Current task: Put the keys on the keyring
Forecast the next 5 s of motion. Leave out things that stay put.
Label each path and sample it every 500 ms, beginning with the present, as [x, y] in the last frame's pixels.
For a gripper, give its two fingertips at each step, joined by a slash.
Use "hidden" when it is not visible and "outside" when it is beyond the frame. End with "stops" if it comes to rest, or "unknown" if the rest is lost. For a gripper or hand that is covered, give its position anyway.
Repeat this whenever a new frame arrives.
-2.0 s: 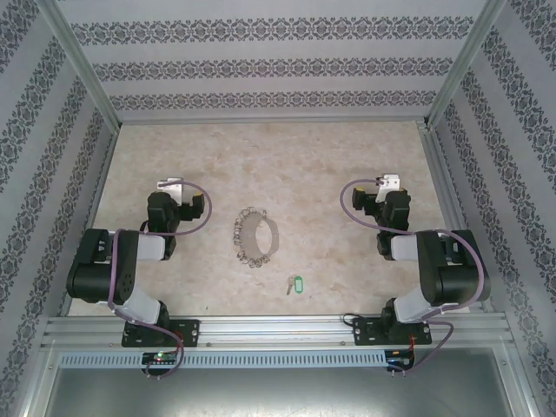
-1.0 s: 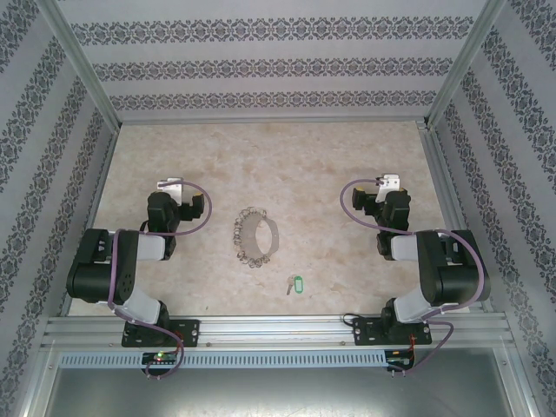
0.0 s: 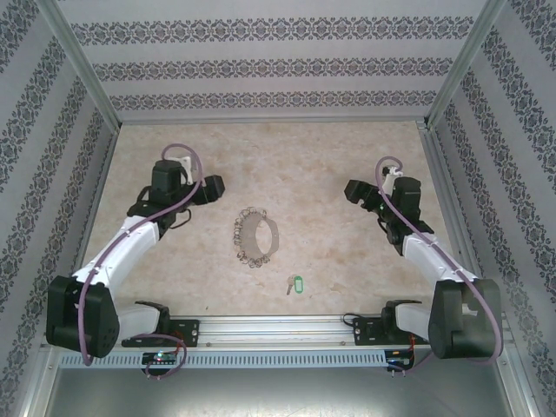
metal plate with keyrings: [256, 237] [256, 237] [256, 237] [256, 237] [256, 237] [256, 237] [256, 237] [256, 237] [259, 234] [266, 221] [274, 204]
robot's left gripper: [197, 186]/[220, 182] [242, 213]/[257, 214] [267, 216]/[275, 218] [263, 214]/[270, 215] [262, 217]/[268, 218] [261, 218]/[267, 220] [263, 217]/[269, 219] [263, 217]/[266, 218] [268, 213]/[268, 214] [268, 204]/[268, 204] [279, 188]/[279, 188]
robot's right gripper: [350, 183]/[370, 190] [326, 203]/[344, 211] [322, 209]/[342, 217] [320, 212]/[340, 219] [321, 211]/[340, 218] [321, 209]/[340, 216] [320, 210]/[339, 217] [320, 210]/[339, 217] [321, 202]/[342, 208] [308, 190]/[325, 192] [307, 178]/[315, 175]

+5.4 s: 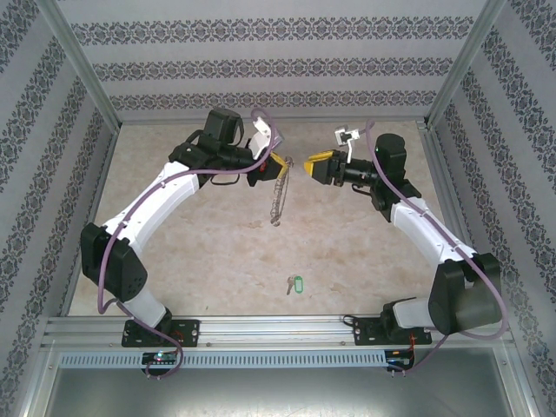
metal plate with keyrings: [281, 192] [285, 190] [288, 189] [288, 189] [292, 182] [293, 174] [295, 167] [298, 157] [303, 134] [294, 146] [296, 148]
robot's left gripper: [286, 169]/[286, 169] [291, 161]/[291, 161] [294, 163]/[294, 163] [294, 165]/[294, 165] [294, 164]/[294, 165] [293, 164]/[294, 164] [273, 131]/[281, 144] [262, 116]/[272, 125] [265, 105]/[272, 112] [279, 109]/[283, 113] [285, 108]/[288, 112]
robot's right gripper: [305, 165]/[309, 160] [305, 160]/[308, 154] [302, 158]/[303, 150] [299, 159]/[300, 152] [299, 164]/[299, 158] [298, 162]/[298, 162] [299, 154]/[299, 153] [307, 125]/[307, 124] [308, 103]/[309, 103] [300, 105]/[300, 105] [296, 108]/[296, 108]

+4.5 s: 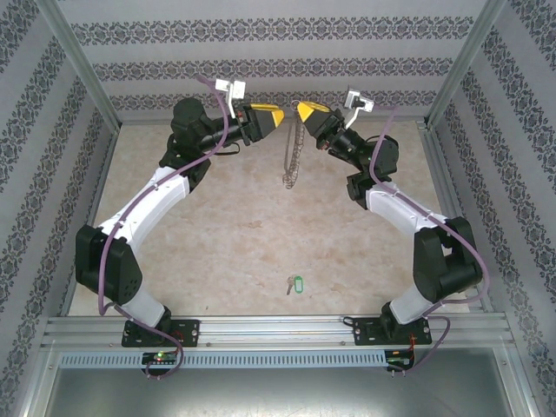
metal plate with keyrings: [294, 147] [296, 148] [298, 149] [299, 151] [294, 160] [288, 168] [292, 175] [289, 170] [288, 165] [292, 160] [295, 156]
robot's left gripper: [278, 110]/[282, 113] [284, 108]/[288, 112] [287, 109]/[289, 111] [290, 114]/[290, 114] [289, 126]/[289, 126] [289, 139]/[289, 140] [290, 139]/[290, 139] [290, 139]/[290, 139] [286, 128]/[290, 135] [277, 111]/[280, 116] [285, 117]/[287, 122]
robot's right gripper: [301, 105]/[301, 105] [296, 108]/[296, 108] [294, 111]/[294, 111] [300, 112]/[301, 107] [307, 124]/[307, 121] [302, 134]/[302, 130] [297, 138]/[297, 135] [295, 139]/[295, 139] [296, 136]/[296, 136] [300, 125]/[300, 125] [300, 122]/[300, 122]

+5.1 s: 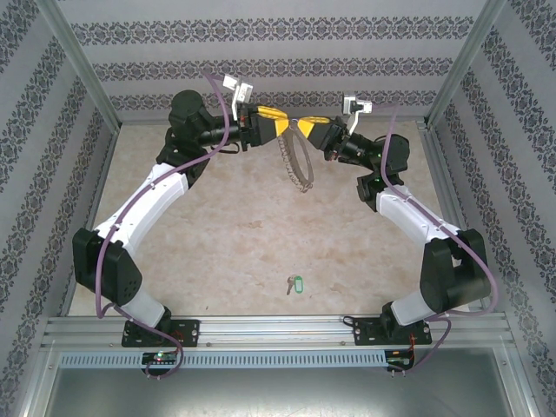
metal plate with keyrings: [295, 155] [294, 155] [289, 152] [292, 155] [295, 158] [288, 156] [303, 161] [297, 168] [294, 173] stops
robot's left gripper: [286, 117]/[287, 122] [289, 121]/[290, 126] [292, 123]/[293, 128] [288, 121]/[291, 127] [289, 122]/[292, 128] [293, 123]/[294, 126] [295, 128]/[295, 128] [293, 131]/[293, 131] [293, 143]/[293, 143] stops
robot's right gripper: [300, 122]/[300, 122] [301, 120]/[301, 119] [300, 119]/[300, 119] [300, 119]/[300, 119] [300, 119]/[300, 119] [298, 120]/[298, 120] [308, 118]/[308, 113] [309, 130]/[309, 127] [302, 139]/[302, 136] [301, 144]/[300, 141] [298, 145]/[297, 144]

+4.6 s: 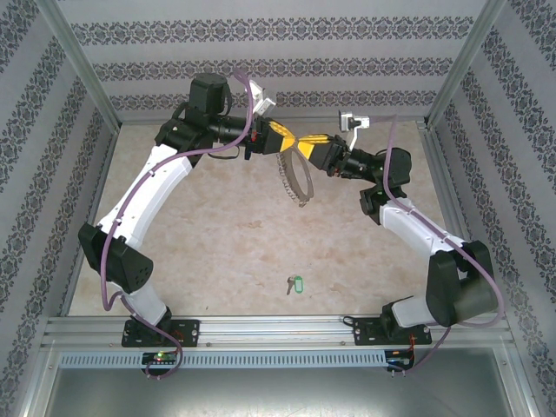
metal plate with keyrings: [295, 173] [292, 171] [289, 169] [287, 168] [296, 170] [296, 163] stops
robot's left gripper: [293, 141]/[293, 141] [294, 141]/[294, 142] [293, 136]/[294, 141] [271, 112]/[281, 123] [277, 124]/[282, 131] [271, 128]/[277, 136] [275, 128]/[281, 134] [284, 133]/[288, 140] [283, 132]/[287, 139] [290, 133]/[295, 139] [295, 133]/[297, 136]
robot's right gripper: [300, 145]/[299, 142] [297, 145]/[297, 144] [297, 143]/[297, 143] [297, 142]/[297, 142] [299, 136]/[299, 136] [299, 134]/[299, 134] stops

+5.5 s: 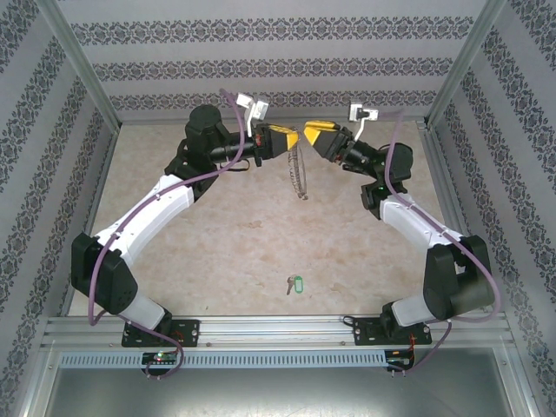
metal plate with keyrings: [298, 164] [294, 170] [297, 179] [299, 185] [296, 182] [296, 180] [297, 185] [296, 185] [296, 185] [295, 181] [295, 171]
robot's left gripper: [297, 137]/[297, 137] [296, 141]/[296, 141] [299, 153]/[299, 153] [299, 154]/[299, 154] [299, 155]/[299, 155] [300, 156]/[300, 156] [301, 156]/[301, 156] [301, 156]/[301, 156] [301, 155]/[301, 156] [300, 148]/[301, 155] [279, 128]/[284, 134]
robot's right gripper: [307, 129]/[307, 125] [322, 140]/[322, 135] [305, 158]/[305, 154] [304, 160]/[304, 158] [304, 157]/[304, 154] [304, 156]/[304, 151] [310, 157]/[310, 151] [306, 157]/[306, 152] [302, 156]/[302, 154] [303, 154]/[303, 153] [303, 147]/[303, 147]

